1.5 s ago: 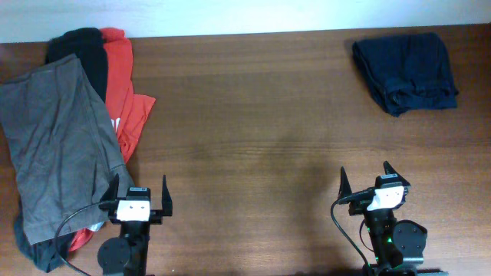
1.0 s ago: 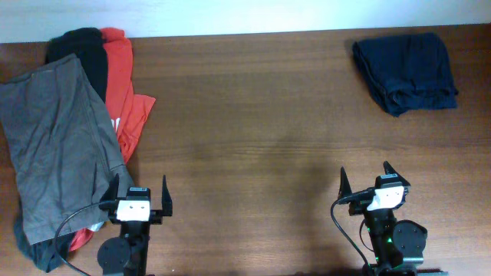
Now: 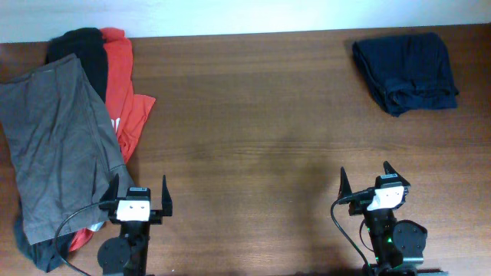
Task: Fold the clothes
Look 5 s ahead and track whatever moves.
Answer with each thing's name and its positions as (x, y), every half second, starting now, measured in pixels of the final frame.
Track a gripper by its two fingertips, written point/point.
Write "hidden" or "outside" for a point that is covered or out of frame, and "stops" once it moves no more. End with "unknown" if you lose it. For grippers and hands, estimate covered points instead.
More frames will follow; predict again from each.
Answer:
grey shorts: (61, 147) (61, 147) (61, 147) (61, 147) (61, 147) (61, 147) (61, 147) (61, 147) (65, 145) (83, 135) (111, 120)
robot's left gripper: (119, 176)/(162, 177) (119, 176)/(162, 177) (119, 171)/(164, 174) (104, 143)/(153, 148) (128, 108)/(167, 115) (106, 154)/(140, 146) (92, 175)/(112, 167) (91, 180)/(109, 173) (107, 181)/(108, 180) (114, 160)/(114, 160) (169, 58)/(169, 58)
robot's right gripper: (343, 169)/(384, 163) (343, 169)/(384, 163) (341, 166)/(383, 158) (350, 147)/(396, 135) (332, 114)/(368, 105) (310, 122)/(337, 116) (309, 121)/(336, 116) stops

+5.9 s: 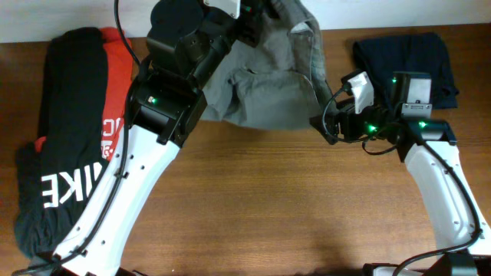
grey shorts: (263, 73) (258, 73) (251, 75) (266, 86) (272, 140) (274, 151) (274, 146) (261, 130) stops
robot's left gripper: outside outside outside outside (127, 69)/(127, 69) (141, 93)/(141, 93) (164, 69)/(164, 69) (176, 50)/(192, 48) (174, 58)/(209, 59) (178, 90)/(213, 95) (186, 95)/(218, 106)
robot's right gripper: (311, 121)/(336, 106) (315, 118)/(319, 116) (313, 117)/(314, 116) (383, 88)/(384, 88) (430, 134)/(431, 134) (417, 121)/(417, 121) (356, 74)/(356, 74) (320, 54)/(328, 53) (304, 68)/(332, 67) (308, 108)/(335, 110) (314, 118)/(340, 117)

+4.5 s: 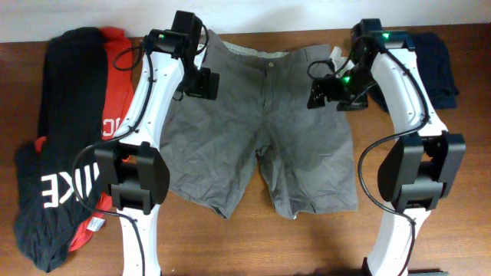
grey shorts: (259, 129) (259, 129) (259, 129) (259, 129) (259, 129) (271, 120) (272, 120) (272, 120) (275, 123) (259, 128) (253, 130)
robot's left gripper: (178, 90)/(213, 95) (186, 95)/(218, 106) (192, 78)/(222, 95) (198, 81)/(227, 94) (201, 78)/(229, 91) (201, 57)/(229, 73) (191, 52)/(220, 65) (189, 72)/(198, 75) (183, 99)/(183, 99) (143, 106)/(167, 104) (109, 54)/(144, 54)
robot's right gripper: (308, 108)/(335, 110) (314, 118)/(340, 117) (330, 149)/(330, 149) (314, 166)/(314, 166) (335, 154)/(335, 154) (359, 118)/(359, 118) (342, 91)/(359, 93) (309, 96)/(324, 96) (308, 97)/(323, 96) (305, 107)/(319, 106) (280, 167)/(291, 166)

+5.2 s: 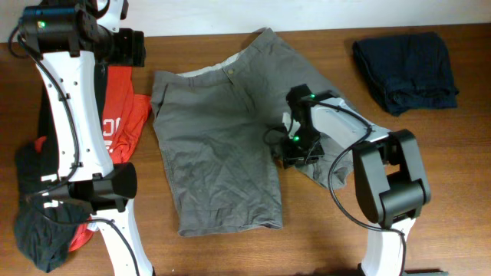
grey shorts: (253, 130) (265, 123) (268, 122) (268, 122) (268, 122) (268, 122) (276, 122) (291, 119) (298, 123) (298, 123) (278, 126)
robot's left gripper: (111, 56)/(145, 56) (111, 53)/(145, 54) (146, 63)/(174, 66) (162, 90)/(185, 95) (173, 104)/(173, 104) (171, 105)/(171, 105) (172, 105)/(172, 105) (194, 111)/(194, 111) (199, 110)/(202, 111) (200, 113)/(212, 122) (201, 127)/(201, 127)
robot's right gripper: (287, 166)/(298, 165) (306, 108)/(317, 106) (309, 120)/(324, 119) (316, 115)/(331, 114) (305, 135)/(320, 135) (315, 152)/(331, 150) (341, 156)/(341, 156) (363, 136)/(363, 136) (361, 113)/(379, 119) (333, 108)/(353, 109) (333, 108)/(353, 109)

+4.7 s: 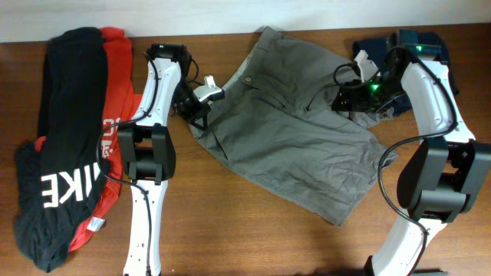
grey shorts: (298, 123) (261, 129) (245, 132) (245, 132) (245, 132) (245, 132) (246, 130) (246, 130) (255, 131) (269, 132) (272, 133)
robot's left gripper: (207, 128)/(207, 128) (170, 125)/(170, 125) (153, 125)/(171, 122) (106, 64)/(145, 65) (98, 56)/(142, 58) (98, 56)/(142, 58) (104, 57)/(147, 59) (105, 57)/(148, 59) (105, 58)/(148, 60) (105, 58)/(148, 60) (143, 42)/(179, 50)
robot's right gripper: (333, 108)/(353, 109) (332, 105)/(352, 106) (330, 101)/(350, 102) (336, 102)/(353, 107) (349, 108)/(362, 115) (354, 95)/(355, 95) (355, 62)/(356, 62) (348, 68)/(374, 78) (336, 105)/(348, 112) (370, 125)/(371, 126) (369, 116)/(392, 126)

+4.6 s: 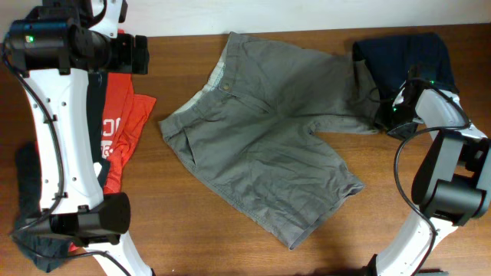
grey shorts: (272, 133) (272, 133) (272, 133) (257, 124) (233, 112) stops
robot's left gripper: (105, 58)/(148, 59) (167, 42)/(199, 53) (235, 74)/(254, 95) (214, 80)/(240, 92) (167, 95)/(197, 92) (149, 75)/(188, 75) (119, 99)/(165, 95) (124, 162)/(163, 155) (125, 164)/(159, 161) (135, 171)/(156, 170) (146, 172)/(146, 172)
robot's right gripper: (373, 127)/(387, 133) (372, 106)/(398, 115) (364, 100)/(390, 107) (359, 100)/(385, 107) (349, 99)/(377, 105) (359, 104)/(391, 109) (350, 146)/(382, 152) (318, 185)/(344, 190) (318, 182)/(343, 188) (318, 183)/(343, 189) (316, 190)/(341, 196)

